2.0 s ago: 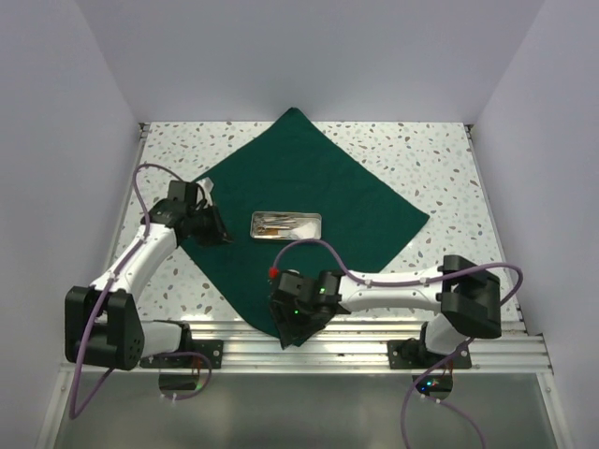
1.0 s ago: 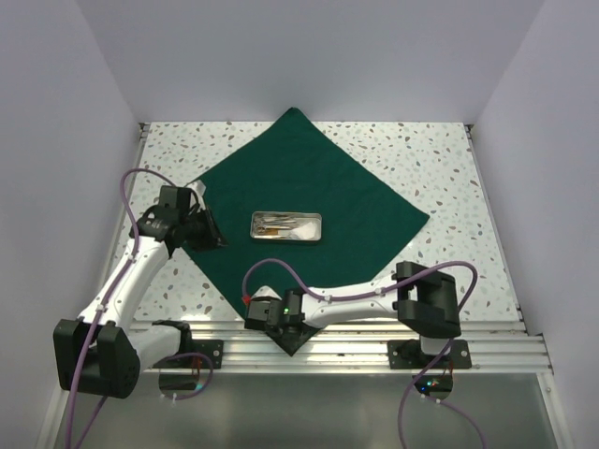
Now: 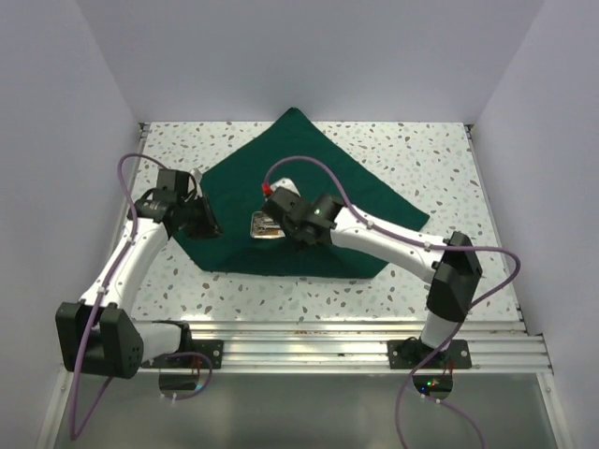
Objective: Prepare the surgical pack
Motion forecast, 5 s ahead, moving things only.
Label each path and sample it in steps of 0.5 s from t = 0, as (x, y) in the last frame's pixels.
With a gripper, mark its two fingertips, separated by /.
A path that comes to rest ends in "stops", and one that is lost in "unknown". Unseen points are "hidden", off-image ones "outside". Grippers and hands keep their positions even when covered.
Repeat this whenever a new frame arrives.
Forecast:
dark green surgical cloth: (292, 208) (292, 200) stops
left gripper: (223, 232)/(218, 235) (216, 215)/(211, 218) (218, 207)/(213, 210) (215, 203)/(210, 206) (215, 206)/(210, 209) (216, 212)/(211, 214) (218, 213)/(213, 216) (219, 221)/(214, 224) (221, 240)/(217, 242) (209, 241)/(204, 244) (205, 241)/(200, 244)
right gripper: (299, 249)/(305, 247) (287, 194)/(292, 193) (292, 188)/(298, 187) (298, 185)/(303, 184) (297, 186)/(304, 186) (292, 187)/(309, 186) (298, 182)/(312, 179) (292, 178)/(299, 177) (288, 182)/(293, 182) (300, 179)/(305, 179) (333, 201)/(339, 202)

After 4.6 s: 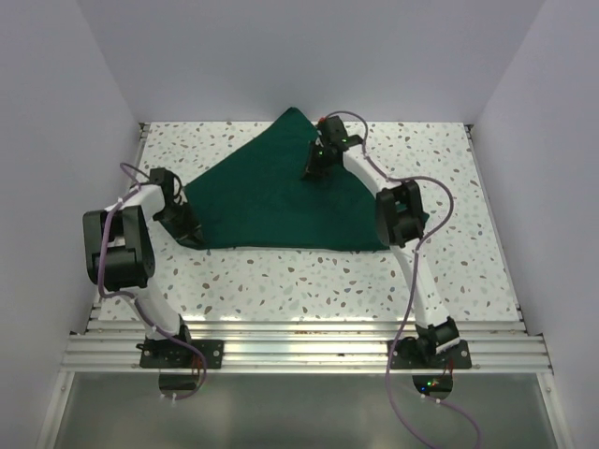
dark green surgical cloth: (292, 195) (292, 195) (292, 195) (292, 195) (292, 195) (292, 195) (292, 195) (292, 195) (294, 195) (305, 193) (315, 192)
left gripper: (205, 241)/(200, 244) (205, 241)/(200, 244) (205, 241)/(201, 244) (204, 235)/(197, 239) (188, 208)/(173, 220) (165, 199)/(149, 214) (164, 198)/(149, 212) (169, 200)/(158, 207) (172, 201)/(168, 204) (225, 176)/(222, 179) (293, 172)/(290, 174)
right gripper: (303, 178)/(309, 178) (346, 211)/(351, 212) (368, 229)/(374, 230) (378, 237)/(383, 238) (375, 242)/(381, 243) (375, 244)/(381, 245) (373, 245)/(379, 246) (371, 244)/(377, 245) (367, 243)/(372, 244) stops

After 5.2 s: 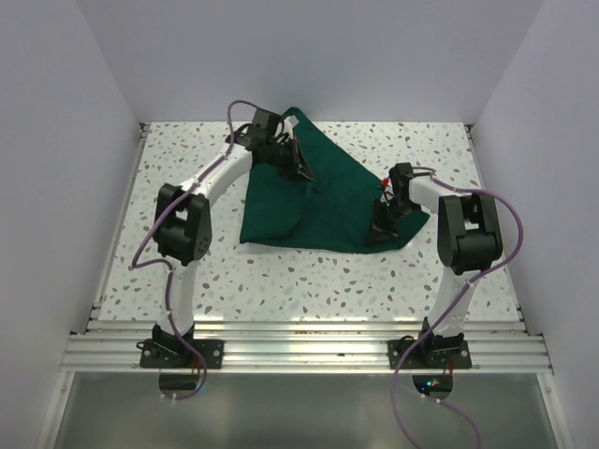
left gripper: (314, 179)/(312, 181) (323, 193)/(319, 194) (326, 195)/(322, 196) (318, 201)/(314, 202) (291, 214)/(288, 215) (265, 226)/(261, 229) (256, 232)/(252, 235) (254, 238)/(250, 241) (252, 239)/(248, 242) (249, 232)/(245, 235) (246, 225)/(243, 229)
right gripper: (365, 242)/(371, 243) (365, 242)/(371, 243) (365, 242)/(371, 243) (358, 237)/(363, 239) (339, 224)/(344, 226) (320, 211)/(324, 214) (314, 212)/(317, 215) (313, 214)/(316, 216) (327, 206)/(334, 210) (355, 194)/(367, 202) (383, 182)/(400, 193)

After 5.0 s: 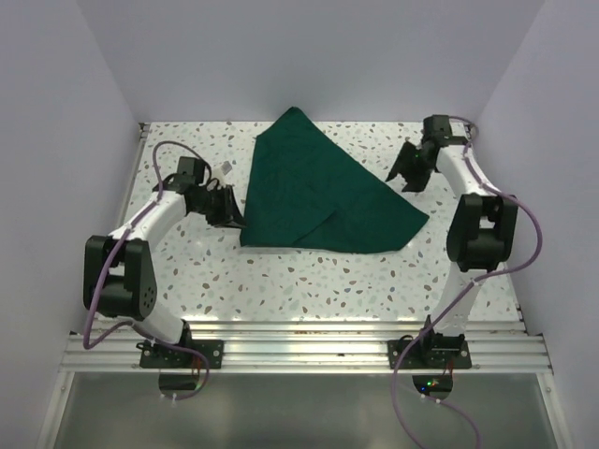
dark green surgical cloth: (318, 192) (318, 192) (312, 190) (298, 186) (288, 183) (286, 183) stops
left gripper: (246, 224)/(242, 228) (251, 220)/(247, 223) (246, 217)/(241, 221) (234, 217)/(228, 220) (235, 227)/(229, 231) (238, 232)/(232, 235) (237, 231)/(231, 235) (234, 232)/(228, 236) (227, 229)/(221, 233) (223, 217)/(216, 221) (230, 206)/(224, 211)
right gripper: (386, 181)/(403, 192) (413, 208)/(432, 223) (393, 196)/(404, 202) (336, 159)/(340, 161) (260, 181)/(264, 183) (242, 186)/(245, 187) (234, 189)/(238, 191) (235, 196)/(239, 197) (240, 196)/(246, 198) (260, 196)/(271, 197) (276, 214)/(281, 215)

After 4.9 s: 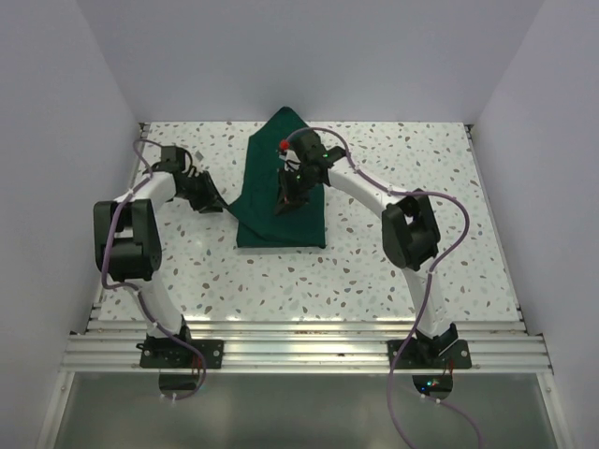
left gripper: (228, 207)/(223, 211) (236, 202)/(226, 211) (250, 201)/(245, 206) (259, 202)/(254, 208) (248, 200)/(241, 207) (240, 198)/(233, 205) (241, 199)/(235, 206) (240, 196)/(234, 202) (243, 192)/(238, 197) (250, 194)/(245, 198) (250, 206)/(246, 210)
right gripper: (275, 212)/(280, 214) (280, 218)/(284, 219) (280, 218)/(285, 219) (280, 218)/(285, 219) (273, 212)/(278, 214) (260, 206)/(265, 208) (251, 209)/(255, 211) (249, 202)/(253, 204) (246, 204)/(250, 206) (250, 196)/(254, 199) (281, 174)/(284, 177)

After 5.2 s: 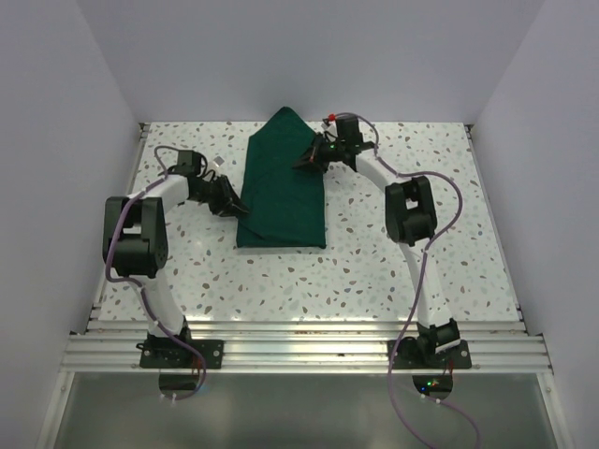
left gripper: (250, 210)/(246, 215) (243, 195)/(239, 199) (264, 183)/(260, 186) (262, 191)/(258, 193) (262, 185)/(258, 187) (253, 183)/(249, 186) (252, 167)/(245, 174) (250, 151)/(242, 162) (259, 141)/(247, 153) (260, 141)/(252, 149) (258, 146)/(254, 149)
right gripper: (293, 166)/(297, 169) (304, 179)/(308, 182) (304, 180)/(308, 182) (308, 188)/(312, 191) (310, 176)/(313, 179) (312, 186)/(316, 188) (313, 169)/(321, 176) (314, 152)/(325, 162) (314, 141)/(326, 153) (315, 140)/(323, 149) (315, 145)/(319, 149)

